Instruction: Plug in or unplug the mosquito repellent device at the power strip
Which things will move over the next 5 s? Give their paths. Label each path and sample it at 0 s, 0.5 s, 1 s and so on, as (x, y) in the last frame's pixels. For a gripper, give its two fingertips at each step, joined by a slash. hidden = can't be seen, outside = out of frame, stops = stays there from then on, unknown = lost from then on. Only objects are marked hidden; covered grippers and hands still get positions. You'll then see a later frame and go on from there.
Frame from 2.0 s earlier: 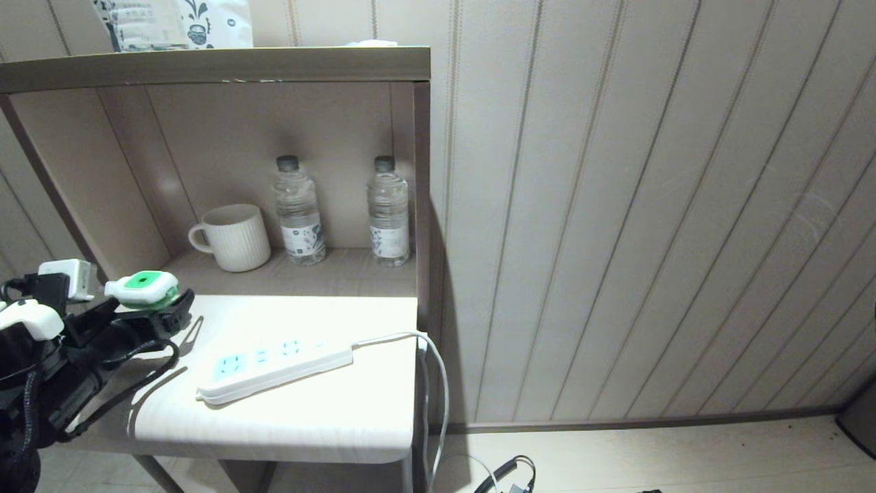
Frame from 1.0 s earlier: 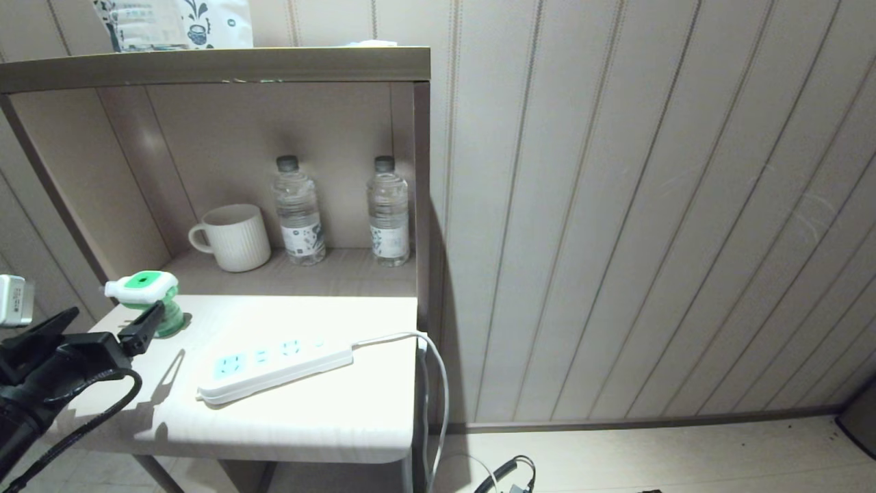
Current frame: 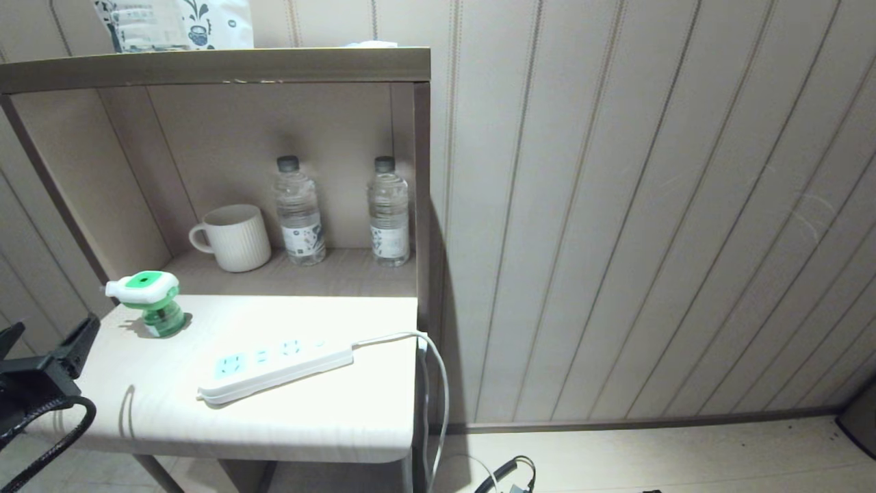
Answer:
robot's left gripper: (11, 330)/(91, 318) outside (61, 291)/(64, 291) (106, 306)/(108, 305) (115, 294)/(117, 294) (123, 289)/(125, 288) (126, 280)/(127, 279) (131, 278)/(133, 277) (141, 274)/(142, 274) (154, 271)/(155, 270) (166, 265)/(168, 265)

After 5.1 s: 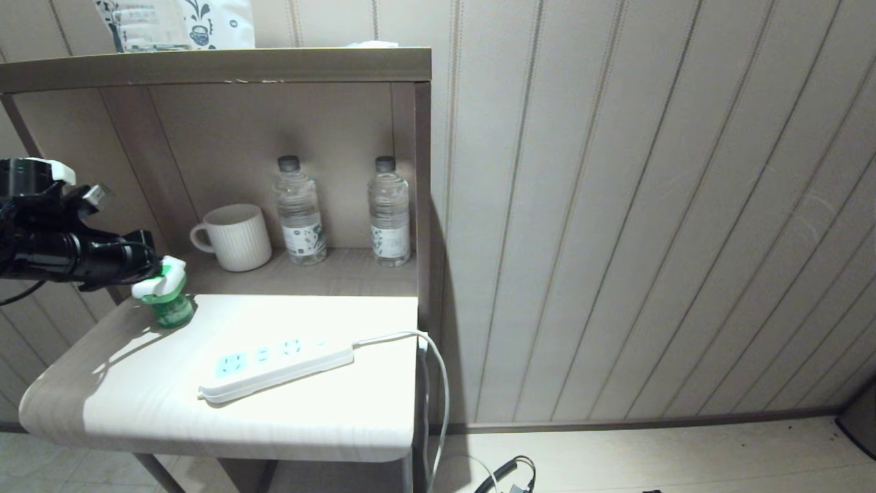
robot's left gripper: (174, 265)/(175, 265) (191, 261)/(192, 260) (181, 256)/(182, 256) (157, 257)/(158, 256) (104, 275)/(105, 274) (37, 303)/(78, 294) (19, 317)/(102, 316) (21, 307)/(119, 307) (32, 320)/(134, 318) (75, 313)/(158, 310) (94, 301)/(172, 297)

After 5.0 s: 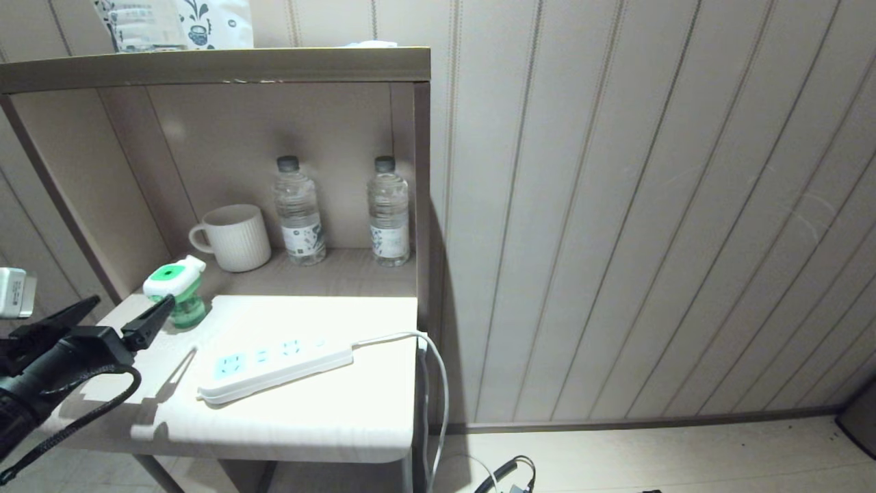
green and white mosquito repellent device: (177, 290) (177, 290) (177, 290) (177, 290) (177, 290) (175, 290) (173, 290) (157, 284) (127, 269) (99, 256) hidden
robot's left gripper: (94, 301)/(172, 297) (111, 292)/(184, 287) (125, 280)/(195, 277) (139, 274)/(207, 271) (143, 270)/(210, 266) (144, 266)/(211, 263) (154, 267)/(206, 264) (163, 269)/(199, 267) (140, 249)/(179, 246) (83, 229)/(131, 225) outside/(39, 205)

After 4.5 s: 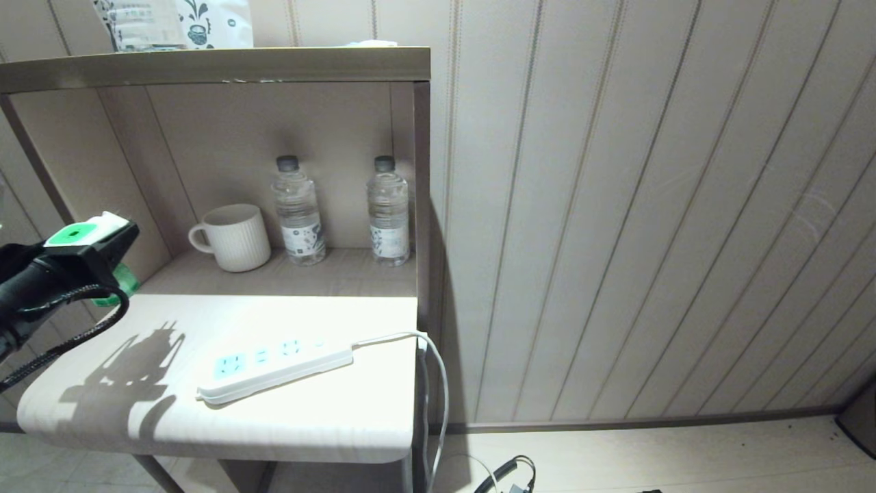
green and white mosquito repellent device: (99, 256) hidden hidden hidden (41, 378) (71, 376) (87, 379) (104, 383) (122, 388) (203, 381) (197, 399)
white power strip: (275, 368) (275, 368) (275, 368) (275, 368) (275, 368) (275, 368) (279, 380) (287, 400) (296, 420) stops
robot's left gripper: (88, 230)/(136, 227) outside/(46, 209) outside outside/(9, 283) (89, 356)/(138, 342) (105, 355)/(161, 347) (122, 358)/(177, 353) (130, 358)/(186, 359) (147, 366)/(202, 367) (222, 360)/(267, 362) (159, 409)/(213, 416)

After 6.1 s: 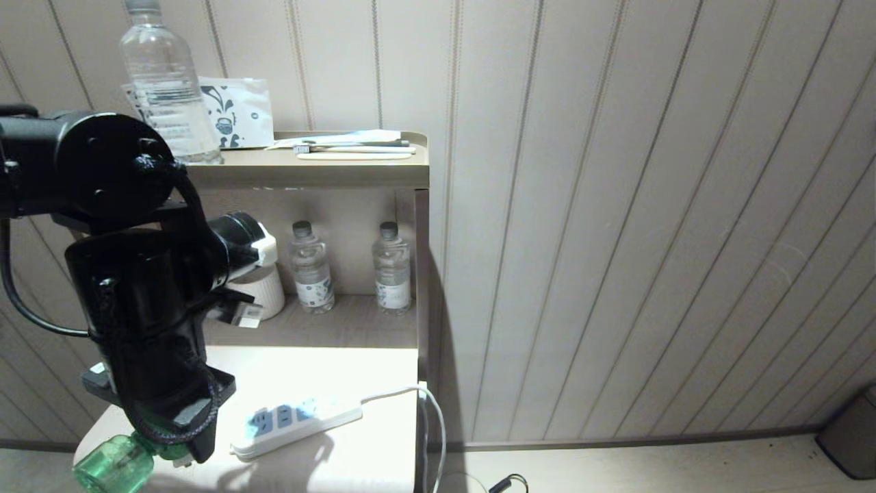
green and white mosquito repellent device: (138, 451) (185, 421) (229, 409) (255, 403) (262, 399) (258, 399) (255, 401) (253, 403) stops
robot's left gripper: (154, 427)/(200, 449) (206, 389)/(241, 411) (246, 390)/(279, 409) (271, 388)/(301, 405) (272, 384)/(302, 399) (270, 389)/(300, 403) (265, 388)/(296, 401) (262, 396)/(293, 409) stops

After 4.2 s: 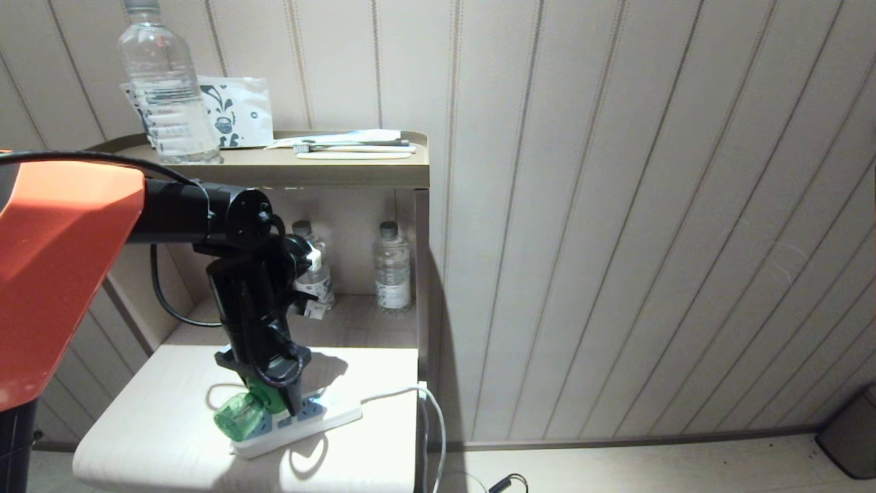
green and white mosquito repellent device: (250, 407) (249, 406) (248, 406) (247, 407) (249, 410) (252, 406) (253, 403) (256, 403) (259, 400) stops
robot's left gripper: (262, 396)/(293, 409) (258, 396)/(289, 408) (262, 393)/(293, 405) (262, 399)/(293, 411) (263, 403)/(294, 415) (266, 397)/(296, 409) (266, 388)/(297, 400) stops

